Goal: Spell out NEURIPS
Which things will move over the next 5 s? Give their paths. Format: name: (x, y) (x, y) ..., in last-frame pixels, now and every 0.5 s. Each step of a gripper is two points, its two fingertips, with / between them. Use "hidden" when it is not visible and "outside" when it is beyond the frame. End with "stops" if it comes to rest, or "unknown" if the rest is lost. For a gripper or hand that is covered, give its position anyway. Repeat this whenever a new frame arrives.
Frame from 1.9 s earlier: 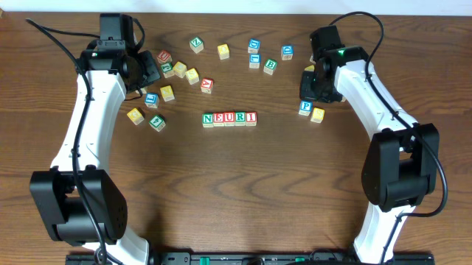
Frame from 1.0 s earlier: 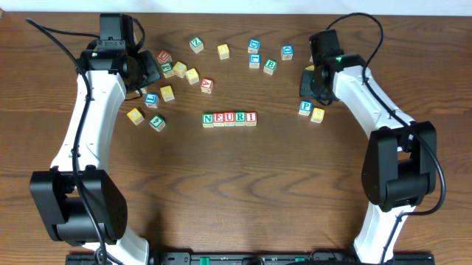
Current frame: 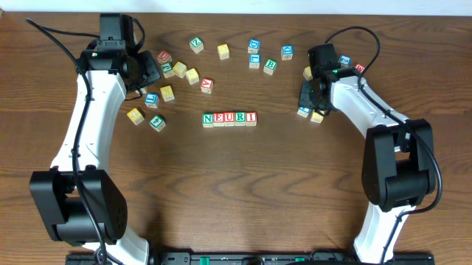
blue P block: (304, 110) (301, 113) (292, 118) (292, 118) (290, 118) (285, 117) (281, 117) (281, 117) (274, 116) (266, 118) (263, 119)
robot's right gripper: (314, 102)/(314, 102) (308, 103)/(308, 103) (283, 109)/(283, 109) (295, 101)/(296, 101) (301, 112)/(302, 112) (296, 117)/(297, 117) (281, 115)/(282, 115) (279, 115)/(280, 115) (272, 114)/(272, 114) (261, 118)/(262, 118) (265, 117)/(266, 117)

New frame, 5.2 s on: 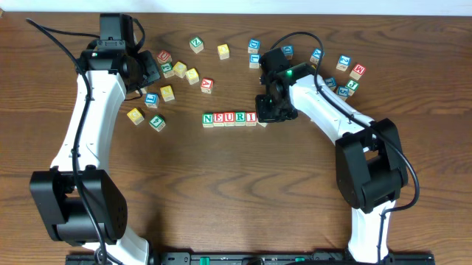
robot's right gripper: (267, 119)/(267, 119) (272, 121)/(272, 121) (275, 118)/(275, 118) (272, 116)/(272, 116) (269, 109)/(269, 109) (267, 104)/(267, 104) (263, 97)/(264, 97) (258, 106)/(258, 106) (259, 106)/(259, 106) (270, 105)/(271, 105) (267, 106)/(268, 106)

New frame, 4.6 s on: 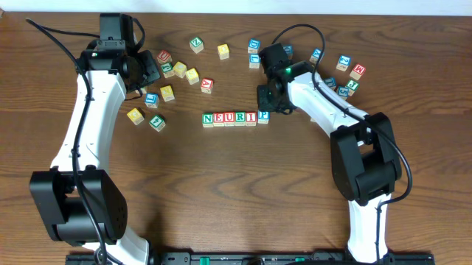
yellow S block: (317, 116) hidden hidden hidden hidden hidden (317, 116) (317, 116) (317, 116) (315, 116) (307, 115)
robot's right gripper: (269, 105)/(270, 105) (266, 107)/(267, 107) (263, 108)/(263, 108) (272, 113)/(273, 113) (270, 121)/(271, 121) (269, 121)/(269, 121) (294, 97)/(294, 97) (334, 101)/(334, 101) (331, 111)/(331, 111) (329, 115)/(329, 115) (318, 115)/(319, 115)

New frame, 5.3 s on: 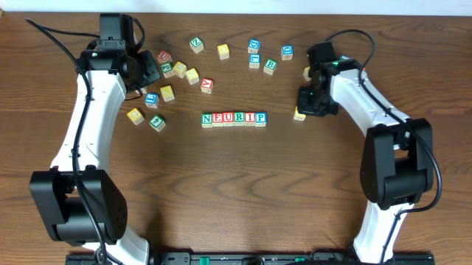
yellow S block: (299, 113) hidden (289, 112) (286, 115) (279, 120) (278, 121) (277, 121) (273, 120) (268, 121) (268, 121) hidden
robot's left gripper: (147, 73)/(148, 73) (147, 73)/(148, 73) (147, 73)/(148, 73) (147, 73)/(148, 72) (147, 73)/(148, 72) (147, 73)/(148, 72) (147, 73)/(148, 72) (147, 73)/(148, 72) (147, 73)/(148, 72) (155, 85)/(157, 85) (154, 78)/(156, 78)
robot's right gripper: (308, 112)/(309, 112) (286, 113)/(287, 113) (298, 98)/(298, 98) (293, 105)/(293, 105) (278, 110)/(278, 110) (289, 107)/(289, 107) (285, 122)/(285, 122) (279, 119)/(280, 119) (274, 117)/(275, 117) (276, 121)/(276, 121) (275, 129)/(275, 129)

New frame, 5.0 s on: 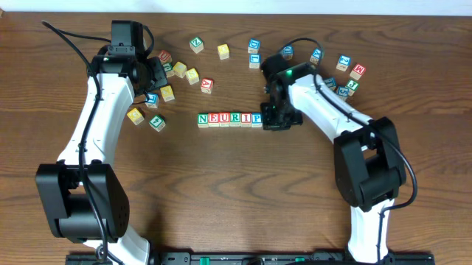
green N block: (203, 120) (203, 120) (203, 120) (203, 120) (203, 120) (203, 120) (204, 120) (207, 121) (211, 122) (216, 121) (220, 119)
red E block: (214, 120) (214, 120) (214, 120) (214, 120) (214, 120) (214, 120) (215, 120) (218, 121) (222, 121) (227, 121) (232, 119)
red U block: (224, 119) (224, 119) (224, 119) (224, 119) (224, 119) (224, 119) (225, 119) (229, 120) (232, 121) (238, 120) (242, 120)
green R block: (235, 119) (235, 119) (235, 119) (235, 119) (235, 119) (235, 119) (236, 119) (240, 120) (243, 120) (249, 120) (254, 120)
red I block: (246, 120) (246, 120) (246, 120) (246, 120) (246, 120) (246, 120) (247, 120) (251, 120) (254, 120) (260, 120) (265, 121)
blue P block: (257, 120) (257, 120) hidden hidden hidden hidden (258, 120) (261, 120) (264, 120) (270, 120) (275, 120)
yellow S block: hidden hidden hidden hidden hidden hidden (269, 119) (272, 119) (275, 119) (281, 119) (286, 120)
robot's left gripper: (154, 78)/(156, 78) (154, 78)/(156, 78) (154, 78)/(156, 78) (154, 79)/(156, 78) (155, 85)/(157, 84) (178, 103)/(180, 102) (187, 109)/(188, 108) (192, 117)/(194, 117) (204, 120)/(206, 119) (216, 119)/(217, 119) (219, 115)/(220, 114)
robot's right gripper: (274, 129)/(274, 129) (266, 132)/(266, 132) (266, 131)/(266, 131) (266, 129)/(266, 129) (268, 115)/(268, 115) (295, 103)/(296, 103) (294, 102)/(295, 102) (294, 107)/(295, 107) (294, 107)/(296, 107) (296, 109)/(297, 110) (302, 118)/(304, 118)

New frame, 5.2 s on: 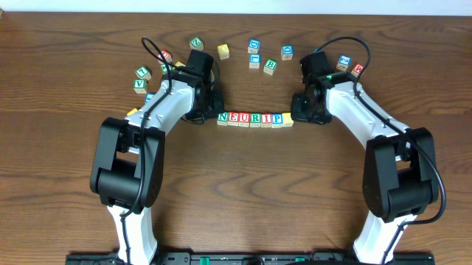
robot's left gripper: (219, 114)/(220, 114) (225, 118)/(226, 118) (225, 117)/(226, 116) (225, 113)/(226, 113) (224, 114)/(225, 114) (224, 114)/(225, 114) (224, 116)/(225, 116) (222, 116)/(224, 116) (220, 114)/(221, 114) (211, 113)/(212, 112) (178, 79)/(180, 79)
robot's right gripper: (302, 116)/(303, 117) (300, 121)/(302, 121) (299, 118)/(301, 118) (299, 115)/(300, 115) (298, 115)/(300, 116) (299, 116)/(301, 116) (299, 117)/(301, 117) (299, 117)/(303, 118) (300, 116)/(303, 116) (309, 112)/(312, 113) (294, 102)/(296, 103)

